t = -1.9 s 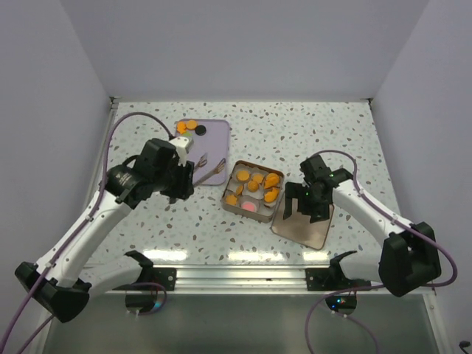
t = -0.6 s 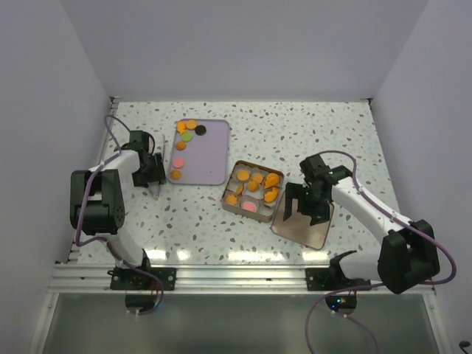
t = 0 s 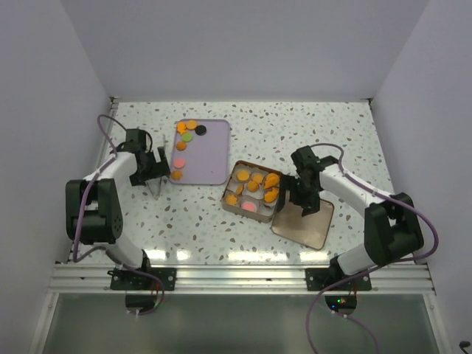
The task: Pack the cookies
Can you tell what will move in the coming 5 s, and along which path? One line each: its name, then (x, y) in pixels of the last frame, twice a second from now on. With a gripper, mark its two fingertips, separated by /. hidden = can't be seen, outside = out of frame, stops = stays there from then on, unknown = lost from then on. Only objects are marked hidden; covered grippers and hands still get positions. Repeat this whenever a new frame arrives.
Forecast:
gold tin lid: (302, 218) (302, 218) (302, 218) (303, 218) (304, 217) (307, 213) (314, 201) (322, 190) (315, 146) (298, 113) (281, 88)
robot's left gripper: (145, 183)/(168, 176) (144, 173)/(167, 165) (143, 174)/(167, 166) (145, 179)/(168, 172) (146, 180)/(169, 173) (148, 182)/(171, 176) (149, 185)/(172, 178) (151, 185)/(173, 179) (167, 169)/(184, 159) (201, 145)/(207, 137) (232, 134)/(230, 124)
robot's right gripper: (279, 210)/(302, 214) (290, 194)/(308, 199) (293, 190)/(310, 198) (297, 187)/(313, 198) (297, 185)/(313, 198) (300, 185)/(314, 198) (310, 192)/(312, 194) (308, 186)/(308, 187) (299, 127)/(299, 127) (288, 80)/(288, 81) (294, 73)/(294, 73)

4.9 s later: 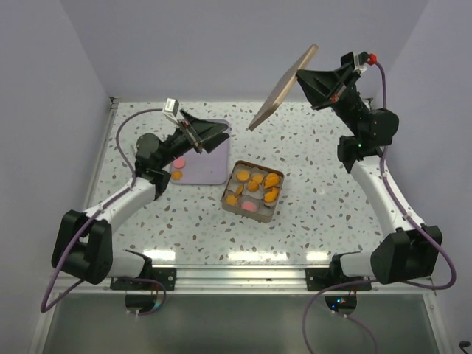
gold tin lid: (283, 87) (268, 91) (254, 95) (250, 93) (246, 99) (239, 113) (240, 134) (243, 156) (247, 178) (249, 189) (252, 189)
robot's left gripper: (228, 135)/(226, 125) (243, 120)/(233, 111) (244, 115)/(232, 104) (241, 109)/(235, 103) (230, 108)/(226, 104) (217, 117)/(215, 115) (221, 136)/(221, 134) (228, 166)/(230, 162) (231, 185)/(233, 182) (232, 191)/(237, 186) (233, 184)/(239, 179)
robot's right gripper: (296, 72)/(296, 72) (272, 79)/(272, 79) (269, 82)/(268, 82) (271, 82)/(270, 82) (275, 95)/(263, 102) (269, 109)/(259, 117) (261, 134)/(262, 136) (265, 164)/(266, 166) (266, 188)/(268, 191) (268, 196)/(271, 200) (270, 193)/(276, 200)

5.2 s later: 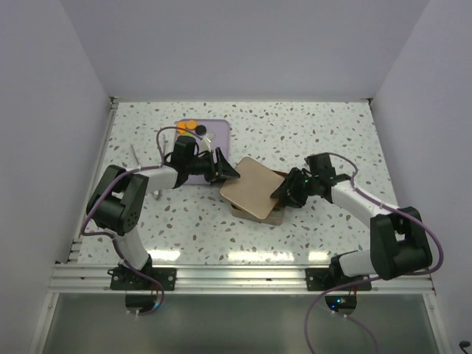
gold tin lid: (253, 188) (255, 191) (256, 192) (257, 192) (257, 192) (257, 192) (258, 192) (262, 192) (266, 192) (269, 192) (270, 192)
square cookie tin: (260, 195) (265, 197) (265, 197) stops
robot's left gripper: (233, 180)/(239, 176) (232, 181)/(239, 177) (234, 183)/(241, 179) (231, 186)/(239, 182) (222, 190)/(232, 186) (224, 194)/(234, 190) (228, 197)/(238, 194) (234, 203)/(245, 198) (239, 208)/(250, 203) (241, 209)/(258, 203) (241, 208)/(257, 204)
robot's right gripper: (272, 196)/(280, 203) (277, 193)/(289, 202) (285, 189)/(302, 199) (294, 199)/(308, 207) (297, 202)/(307, 210) (302, 208)/(308, 212) (297, 212)/(302, 216) (296, 211)/(300, 214) stops

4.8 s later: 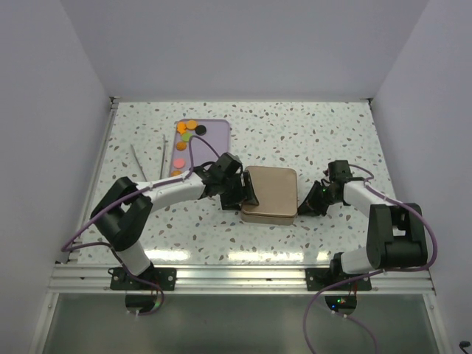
robot's left gripper: (241, 209)/(257, 203) (242, 211)/(258, 208) (242, 220)/(259, 219) (243, 215)/(261, 215) (251, 155)/(267, 153) (259, 152)/(273, 151) (250, 171)/(265, 171) (252, 172)/(267, 173) (241, 161)/(257, 161) (225, 156)/(242, 155) (171, 138)/(199, 134)
robot's right gripper: (296, 211)/(298, 213) (296, 211)/(298, 212) (296, 211)/(298, 212) (309, 179)/(311, 180) (311, 203)/(312, 203) (301, 232)/(302, 232) (292, 234)/(293, 234) (289, 230)/(289, 230) (276, 199)/(276, 199) (275, 208)/(275, 208) (277, 158)/(287, 162)

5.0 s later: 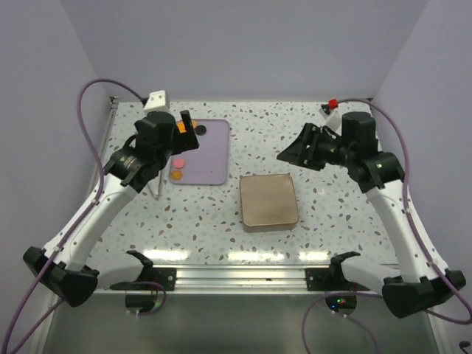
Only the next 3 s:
robot's left gripper: (164, 139)/(193, 134) (128, 189)/(155, 181) (121, 196)/(145, 186) (133, 178)/(157, 173) (137, 172)/(161, 169) stops
robot's right gripper: (279, 156)/(290, 160) (308, 165)/(331, 167) (310, 170)/(335, 173) (303, 164)/(327, 168) (298, 163)/(321, 170) (294, 164)/(316, 170) (298, 161)/(321, 169)

